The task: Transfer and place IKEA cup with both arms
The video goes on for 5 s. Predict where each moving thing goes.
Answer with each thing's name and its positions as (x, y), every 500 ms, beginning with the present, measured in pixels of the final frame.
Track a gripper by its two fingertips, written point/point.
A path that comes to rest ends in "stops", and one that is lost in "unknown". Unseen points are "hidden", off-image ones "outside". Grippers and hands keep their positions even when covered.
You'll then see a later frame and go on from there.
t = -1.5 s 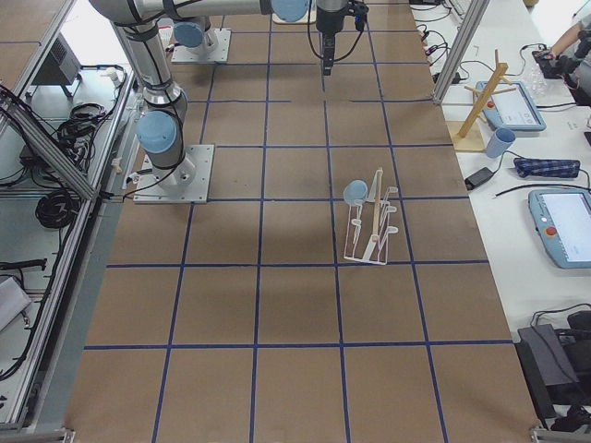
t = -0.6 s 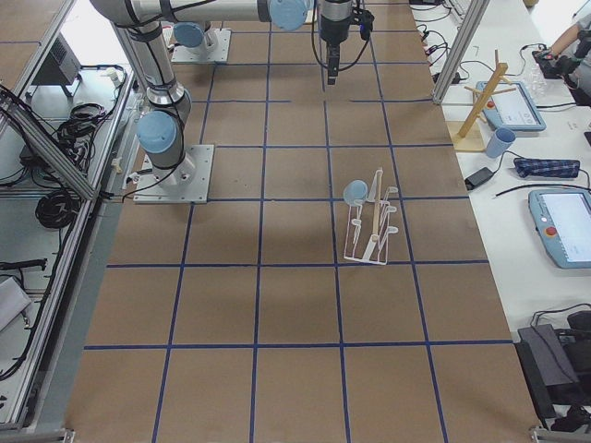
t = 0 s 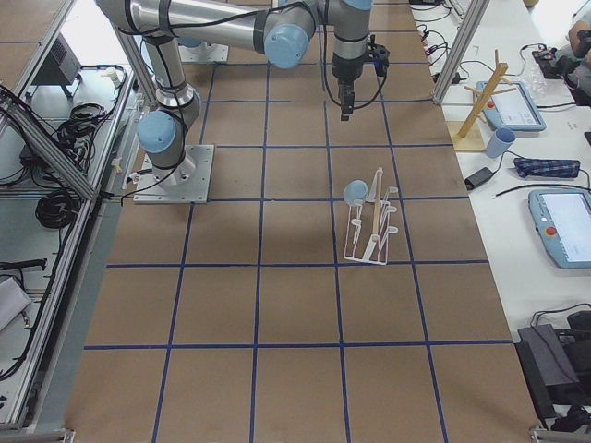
light blue cup: (356, 192) (356, 192) (356, 192) (356, 192) (356, 192) (356, 192) (356, 192) (356, 192) (356, 193) (355, 184) (354, 175)
black gripper: (344, 121)/(345, 114) (351, 146)/(354, 139) (359, 170)/(364, 164) (361, 183)/(364, 175) (363, 191)/(363, 182) (364, 195)/(361, 186) (364, 196)/(361, 187) (364, 197)/(360, 189) (364, 198)/(358, 192) (363, 189)/(357, 183) (362, 179)/(357, 173)

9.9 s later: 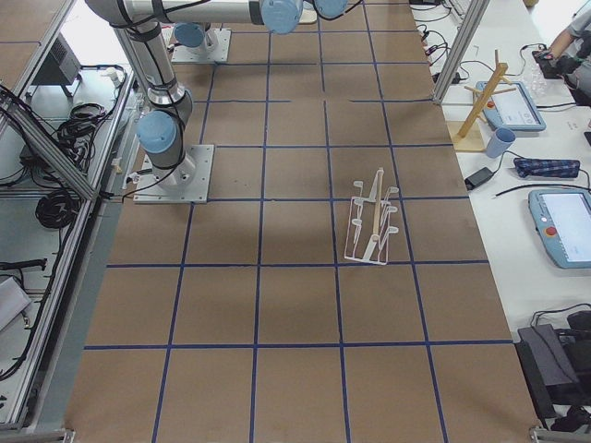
black gripper: outside outside outside outside outside outside (319, 52)/(318, 45) (326, 60)/(325, 54) (332, 68)/(332, 62) (337, 73)/(337, 67) (336, 72)/(336, 67)

